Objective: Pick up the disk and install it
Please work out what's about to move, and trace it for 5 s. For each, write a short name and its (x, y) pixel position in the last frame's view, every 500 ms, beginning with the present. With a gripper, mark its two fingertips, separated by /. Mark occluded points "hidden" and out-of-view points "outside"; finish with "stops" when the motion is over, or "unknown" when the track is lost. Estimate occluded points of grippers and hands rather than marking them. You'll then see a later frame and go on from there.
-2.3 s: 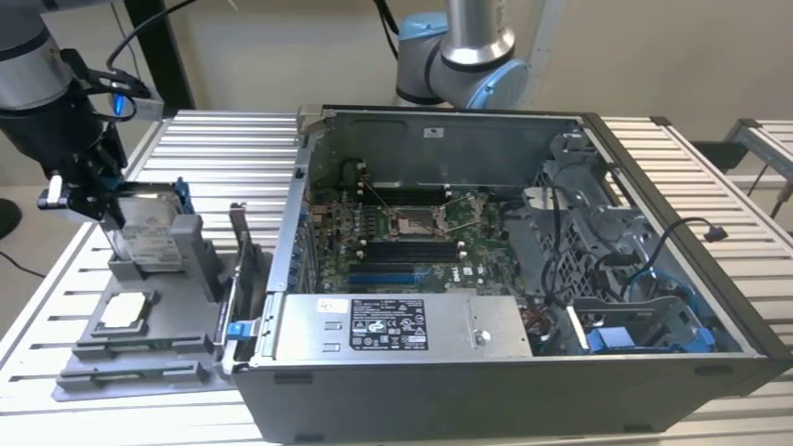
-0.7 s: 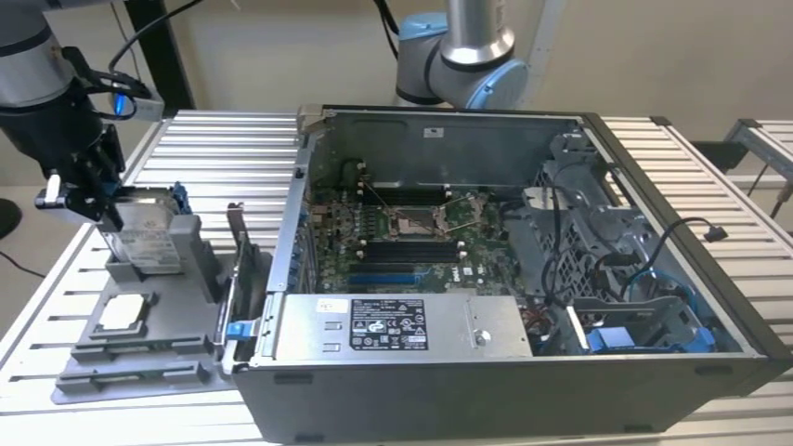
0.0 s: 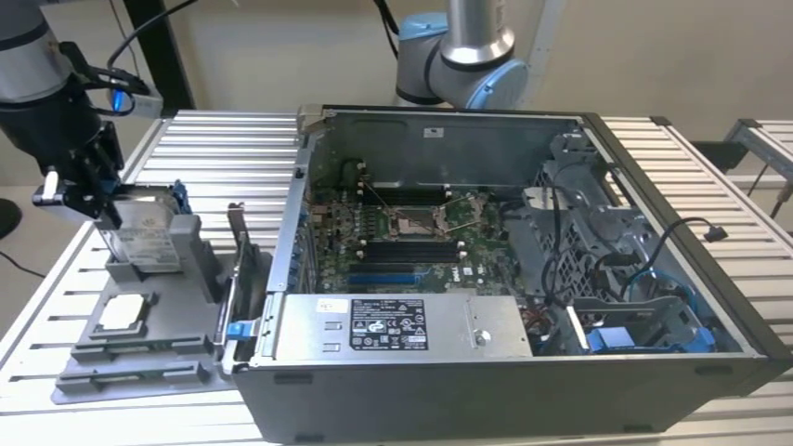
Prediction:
hard disk in blue caddy: (146, 228) (145, 226) (144, 223) (143, 220) (141, 217) (140, 214) (138, 210) (137, 207) (137, 203) (139, 199) (141, 193)
black robot gripper: (111, 228)/(119, 213) (110, 226)/(117, 212) (108, 224)/(115, 209) (105, 219)/(113, 204) (102, 214)/(110, 199) (100, 209)/(107, 194) (97, 204)/(105, 189) (97, 200)/(104, 185) (96, 197)/(103, 182) (100, 195)/(108, 180) (102, 188)/(110, 173)

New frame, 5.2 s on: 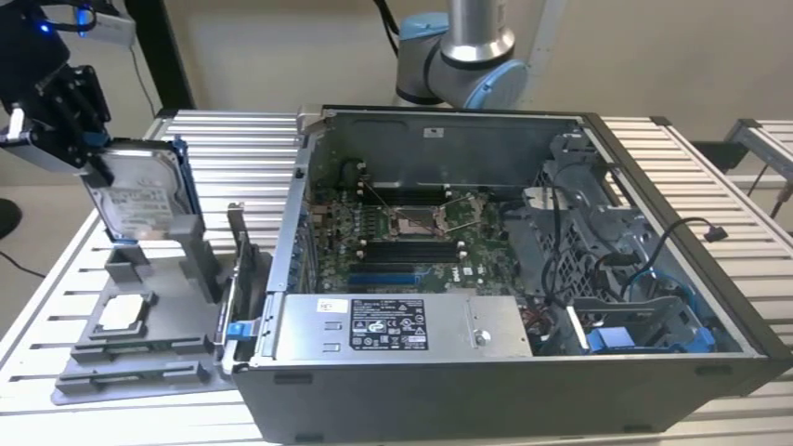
hard disk in blue caddy: (143, 191) (140, 180) (137, 168) (133, 155) (128, 142) (124, 130) (121, 123) (120, 116) (119, 110) (117, 104) (120, 101)
black robot gripper: (103, 186)/(110, 171) (98, 174)/(106, 159) (93, 161)/(100, 147) (87, 147)/(95, 133) (80, 133)/(89, 120) (73, 119)/(82, 107) (70, 111)/(79, 99) (68, 105)/(77, 93) (66, 99)/(75, 88) (64, 93)/(73, 82) (67, 90)/(76, 79)

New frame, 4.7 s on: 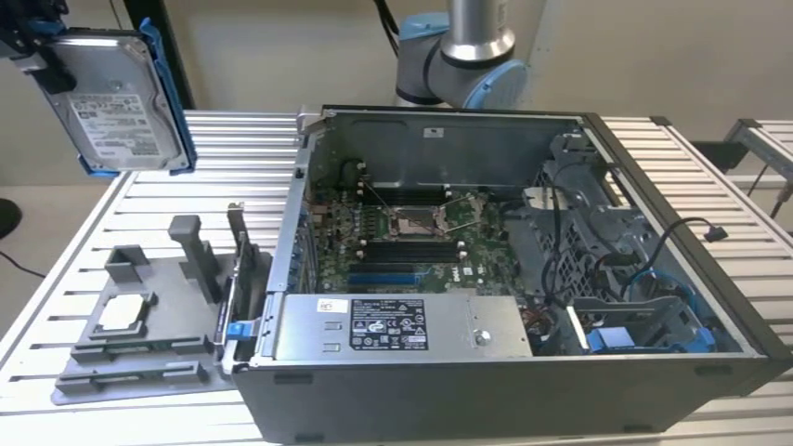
hard disk in blue caddy: (116, 102) (122, 100) (127, 99) (136, 98) (150, 97) (167, 96) (185, 95) (202, 95) (219, 95) (237, 95) (256, 95)
black robot gripper: (63, 90)/(72, 79) (70, 89)/(79, 78) (77, 89)/(85, 77) (87, 87)/(95, 76) (102, 85)/(109, 74) (120, 84)/(128, 73) (140, 84)/(147, 73) (160, 84)/(165, 73) (177, 84)/(182, 73) (198, 85)/(203, 74) (219, 85)/(223, 74)

